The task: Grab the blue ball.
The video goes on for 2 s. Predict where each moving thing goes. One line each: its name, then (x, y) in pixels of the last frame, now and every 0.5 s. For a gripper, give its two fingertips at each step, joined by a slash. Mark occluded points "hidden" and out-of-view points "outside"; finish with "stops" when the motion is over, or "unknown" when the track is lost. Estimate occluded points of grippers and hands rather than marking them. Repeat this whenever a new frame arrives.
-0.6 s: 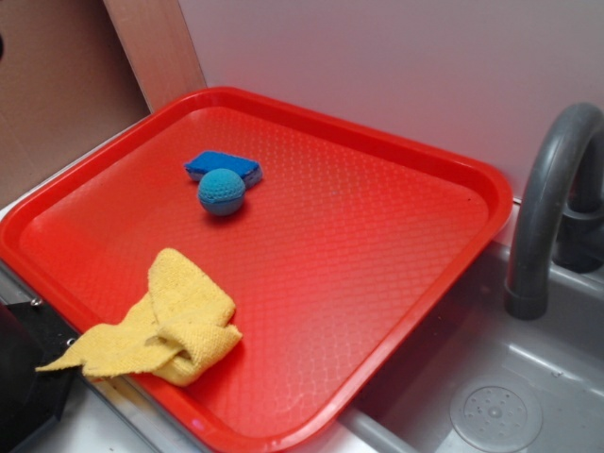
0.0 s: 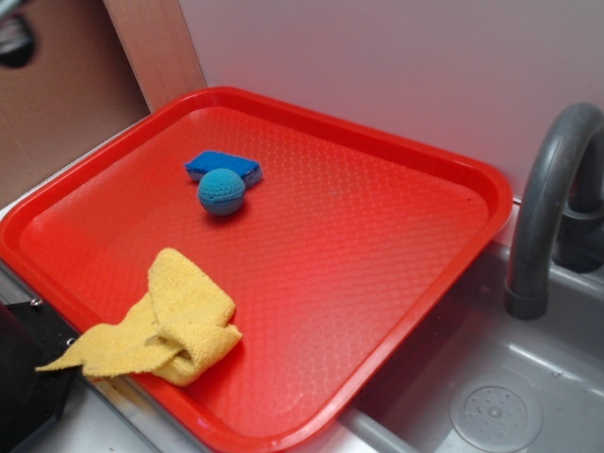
blue crocheted ball: (222, 193) (222, 193) (222, 193) (215, 194) (198, 196)
robot's right gripper: outside/(14, 30) (133, 53)/(195, 55) (210, 126)/(268, 138) (202, 154)/(251, 179) (199, 148)/(232, 165)

